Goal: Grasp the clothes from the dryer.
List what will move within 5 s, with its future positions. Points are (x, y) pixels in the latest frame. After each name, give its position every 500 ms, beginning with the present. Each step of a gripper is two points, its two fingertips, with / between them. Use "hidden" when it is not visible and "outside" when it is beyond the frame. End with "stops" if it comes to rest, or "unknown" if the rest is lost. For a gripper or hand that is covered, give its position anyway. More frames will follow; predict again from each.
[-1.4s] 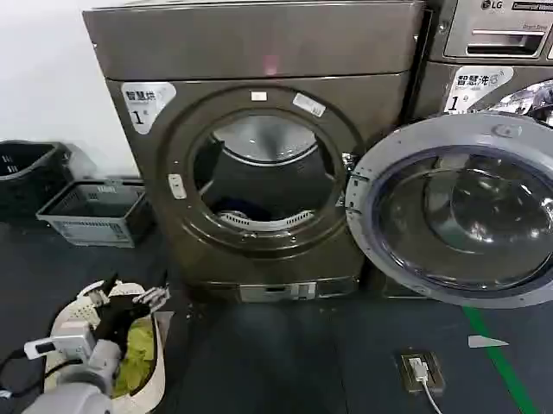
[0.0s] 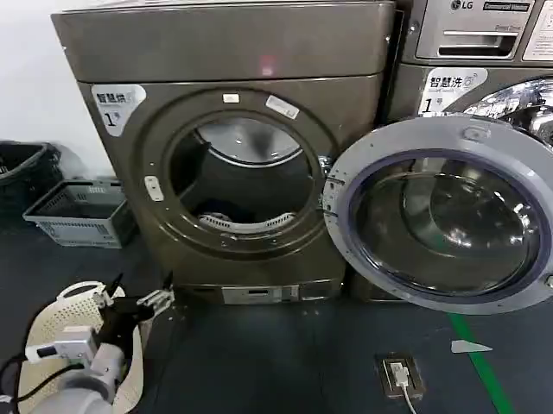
bundle of blue and gray clothes: (223, 216) (215, 217) (208, 219) (200, 221) (199, 230) (198, 241) (198, 253) (199, 264) (201, 279) (206, 296) (210, 309)
robot's left gripper: (131, 275)/(170, 273) (132, 275)/(171, 274) (138, 275)/(177, 275) (139, 276)/(178, 276) (140, 276)/(179, 277) (142, 275)/(180, 276) (141, 275)/(180, 276) (140, 277)/(179, 277) (141, 276)/(180, 277) (140, 276)/(179, 277) (150, 264)/(185, 274)

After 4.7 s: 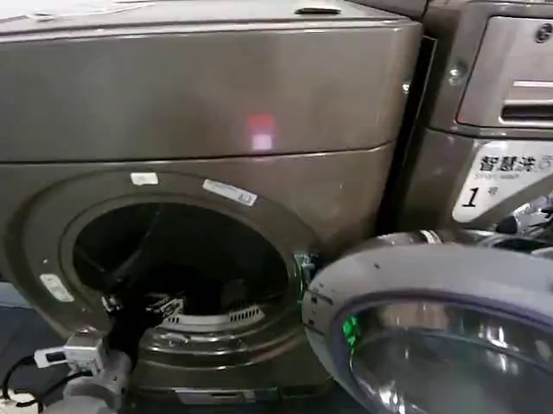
bundle of blue and gray clothes: (208, 303) (211, 313) (210, 312) (211, 312) (211, 312) (211, 312) (212, 312) (216, 312) (223, 308) (229, 298) (233, 285)
robot's left gripper: (145, 274)/(183, 276) (153, 259)/(182, 276) (179, 249)/(186, 279) (197, 261)/(187, 289) (206, 270)/(192, 298) (212, 286)/(199, 313) (215, 294)/(203, 322) (214, 313)/(214, 313) (217, 317)/(217, 317) (225, 299)/(225, 299) (240, 248)/(240, 248)

